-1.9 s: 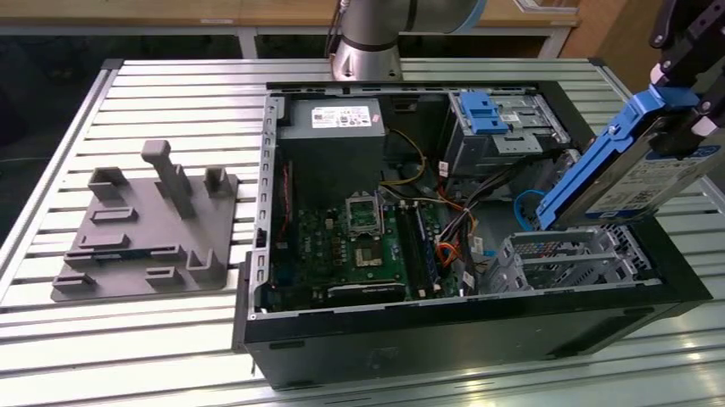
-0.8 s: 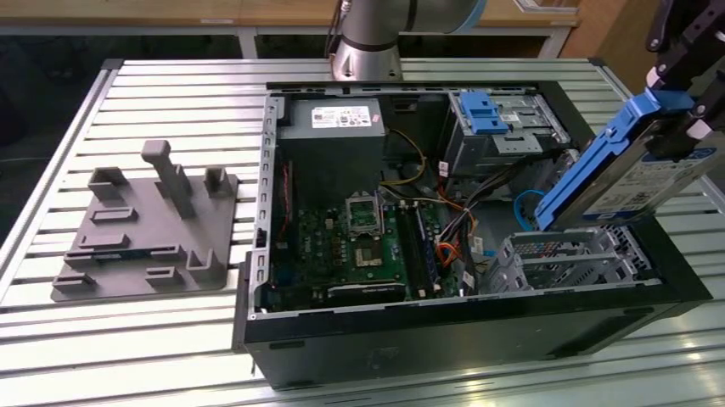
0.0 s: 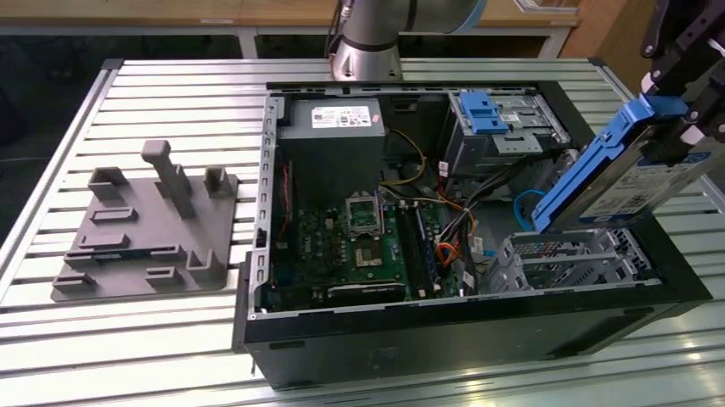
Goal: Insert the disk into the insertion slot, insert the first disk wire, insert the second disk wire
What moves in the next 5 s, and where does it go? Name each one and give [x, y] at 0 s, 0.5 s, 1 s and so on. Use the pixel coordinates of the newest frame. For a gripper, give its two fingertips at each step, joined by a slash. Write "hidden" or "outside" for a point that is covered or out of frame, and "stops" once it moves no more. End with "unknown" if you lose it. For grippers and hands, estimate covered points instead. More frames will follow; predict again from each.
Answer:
hard disk in blue caddy: [629, 167] [625, 170] [621, 172] [618, 175] [617, 177] [615, 179] [612, 181] [610, 183] [608, 185] [606, 187] [604, 189]
gripper: [633, 126]/[653, 153] [629, 130]/[649, 157] [625, 133]/[644, 160] [622, 135]/[640, 162] [620, 138]/[638, 165] [618, 141]/[635, 168] [616, 144]/[633, 170] [614, 146]/[631, 173] [612, 149]/[629, 175] [609, 151]/[626, 178] [607, 153]/[624, 180]

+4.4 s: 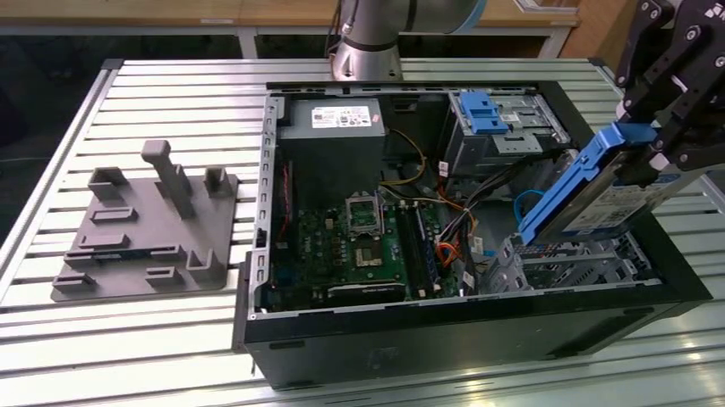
hard disk in blue caddy: [606, 187] [604, 189] [602, 191] [600, 193] [599, 196] [597, 199] [595, 201] stops
gripper: [610, 151]/[627, 177] [608, 153]/[624, 180] [606, 155]/[622, 182] [604, 158]/[620, 184] [602, 160]/[618, 187] [600, 163]/[616, 189] [597, 166]/[613, 192] stops

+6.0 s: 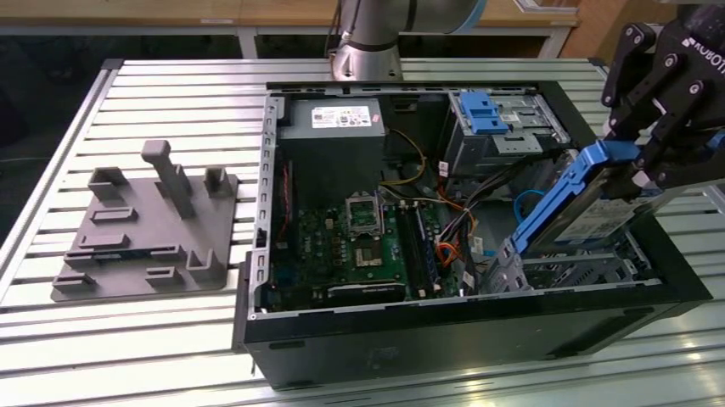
hard disk in blue caddy: [592, 202] [591, 203] [589, 206] [587, 210] [583, 215] [579, 221] [574, 227] [570, 233] [560, 247] [542, 277] [542, 277]
gripper: [598, 167]/[612, 193] [595, 168]/[610, 194] [593, 171]/[607, 197] [590, 175]/[604, 201] [587, 180]/[600, 206] [580, 189]/[593, 214] [576, 195]/[588, 221] [571, 202]/[583, 227] [567, 202]/[582, 233] [565, 196]/[586, 239] [565, 192]/[588, 241]

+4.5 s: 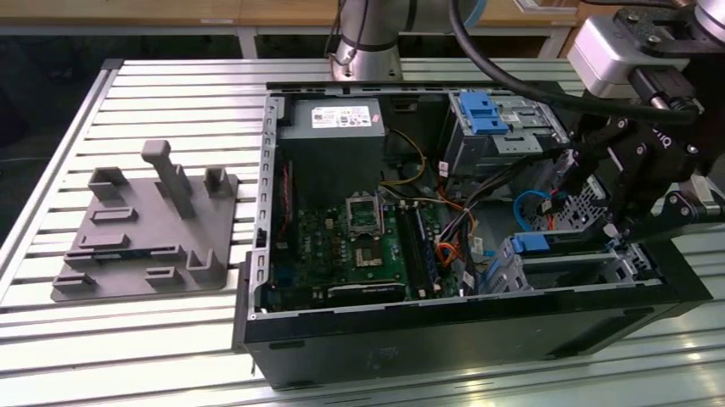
gripper: [565, 196]/[586, 239] [565, 192]/[588, 241] [565, 192]/[588, 241] [565, 192]/[588, 241] [565, 192]/[588, 241] [566, 194]/[588, 242] [567, 198]/[591, 243] [559, 184]/[582, 226] [553, 170]/[574, 209] [559, 167]/[580, 205] [568, 172]/[591, 209]

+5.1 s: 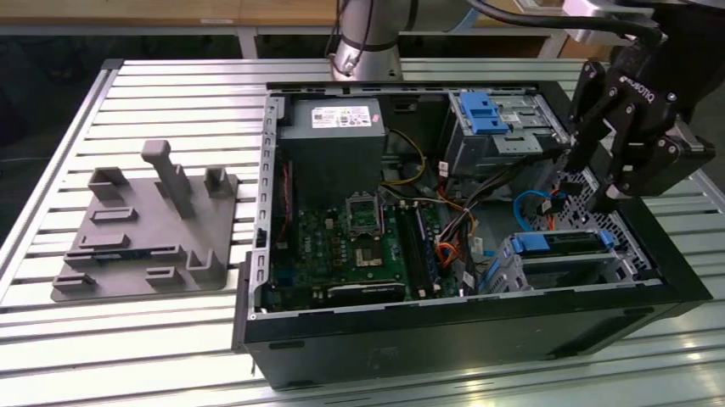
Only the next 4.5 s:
gripper: [570, 174]/[594, 211] [575, 183]/[602, 218] [573, 186]/[595, 221] [570, 182]/[591, 215] [569, 179]/[591, 208] [568, 176]/[589, 204] [568, 173]/[588, 199] stops

